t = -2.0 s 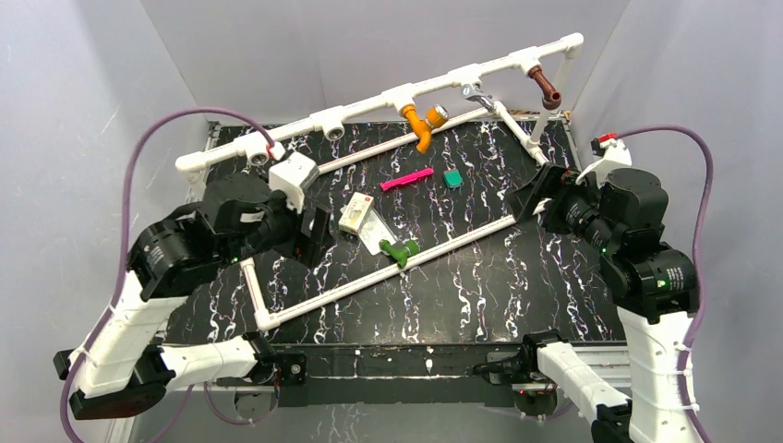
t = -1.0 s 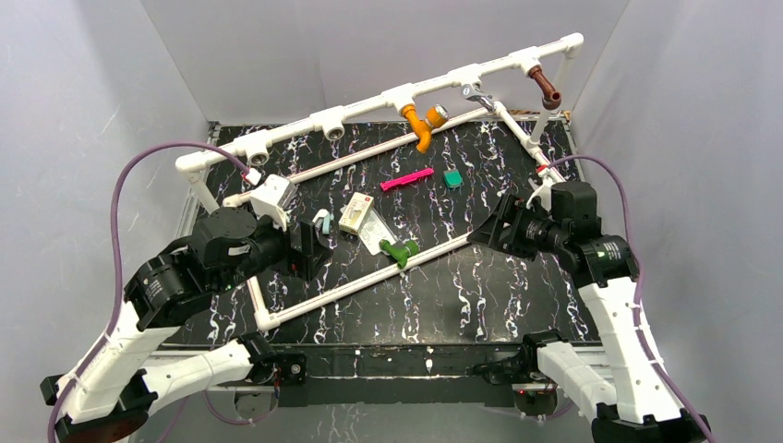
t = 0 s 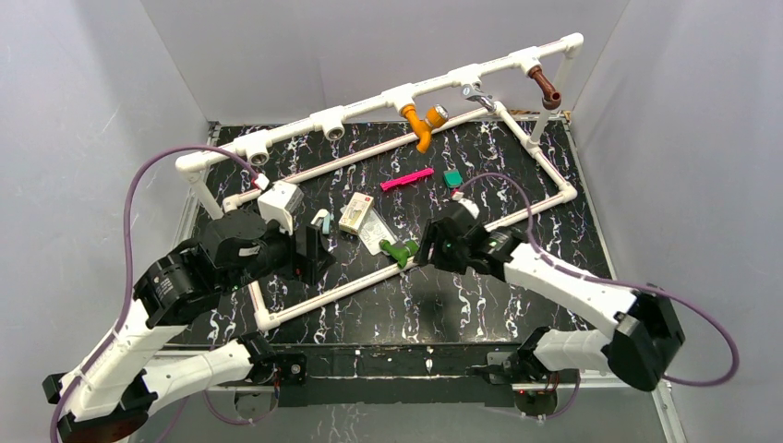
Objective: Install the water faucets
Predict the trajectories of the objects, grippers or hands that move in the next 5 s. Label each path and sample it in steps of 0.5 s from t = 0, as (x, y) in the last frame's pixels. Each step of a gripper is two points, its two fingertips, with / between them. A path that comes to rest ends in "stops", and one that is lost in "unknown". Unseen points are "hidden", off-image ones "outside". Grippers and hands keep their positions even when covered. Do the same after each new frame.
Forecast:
green faucet: (399, 252) hidden hidden hidden hidden (395, 255) (397, 257) (384, 258) (358, 262) (340, 267) (342, 268)
robot's left gripper: (307, 243)/(337, 256) (299, 246)/(329, 260) (296, 248)/(326, 261) (293, 249)/(323, 263) (292, 249)/(322, 263) (290, 248)/(321, 260) (293, 246)/(323, 253) (316, 271)/(343, 271) (331, 281)/(349, 274) (337, 276)/(347, 267) (340, 271)/(345, 265)
robot's right gripper: (415, 258)/(439, 265) (398, 252)/(420, 255) (394, 255)/(413, 256) (396, 260)/(409, 261) (401, 262)/(410, 262) (403, 255)/(413, 255) (412, 257)/(422, 257) (396, 260)/(406, 260) (369, 263)/(377, 261) (356, 263)/(364, 261) (362, 262)/(369, 260)

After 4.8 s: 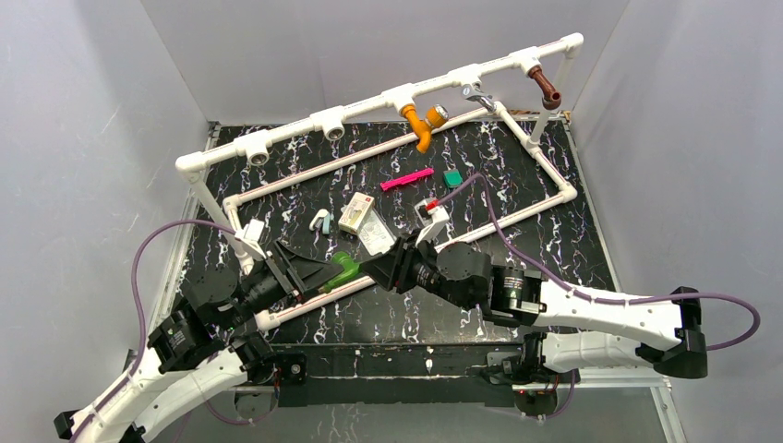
robot's left gripper: (339, 273)/(345, 266) (343, 272)/(346, 267) (344, 272)/(347, 265) (346, 271)/(347, 268) (347, 271)/(348, 269) (339, 271)/(343, 273) (333, 271)/(337, 278) (337, 274)/(339, 283) (344, 273)/(346, 282) stops
robot's right gripper: (361, 264)/(368, 262) (364, 258)/(371, 256) (364, 253)/(371, 251) (363, 250)/(370, 248) (365, 259)/(381, 254) (378, 277)/(402, 271) (364, 254)/(378, 254) (352, 265)/(356, 264) (356, 266)/(357, 264) (357, 273)/(357, 270) (359, 274)/(358, 271)

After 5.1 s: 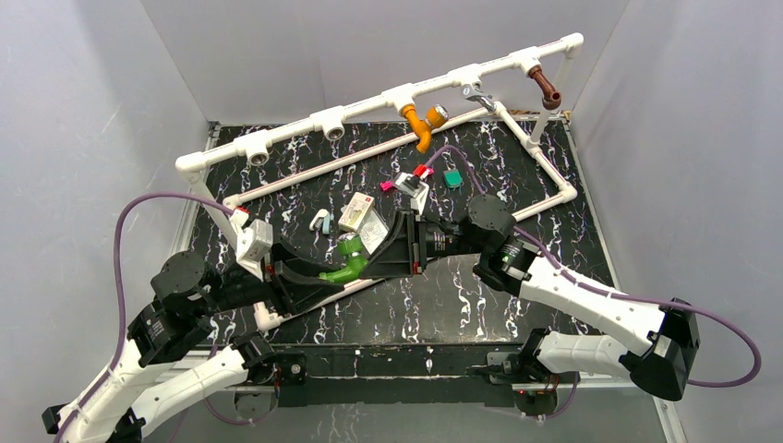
green faucet: (347, 261) (351, 261) (374, 232) (377, 220) (379, 208) (377, 196) (367, 185) (365, 181) (364, 178) (359, 172) (357, 171)
robot's left gripper: (345, 272)/(347, 281) (343, 263)/(348, 280) (322, 201)/(346, 225) (325, 139)/(359, 156) (281, 102)/(315, 108) (243, 110)/(275, 105) (235, 115)/(267, 107) (244, 112)/(275, 106) (232, 124)/(264, 117) stops
robot's right gripper: (359, 273)/(358, 270) (363, 272)/(362, 269) (384, 244)/(387, 240) (399, 218)/(407, 214) (386, 217)/(395, 211) (378, 209)/(387, 203) (366, 196)/(375, 190) (364, 192)/(374, 186) (364, 190)/(374, 185) (357, 182)/(367, 176) (355, 179)/(366, 175)

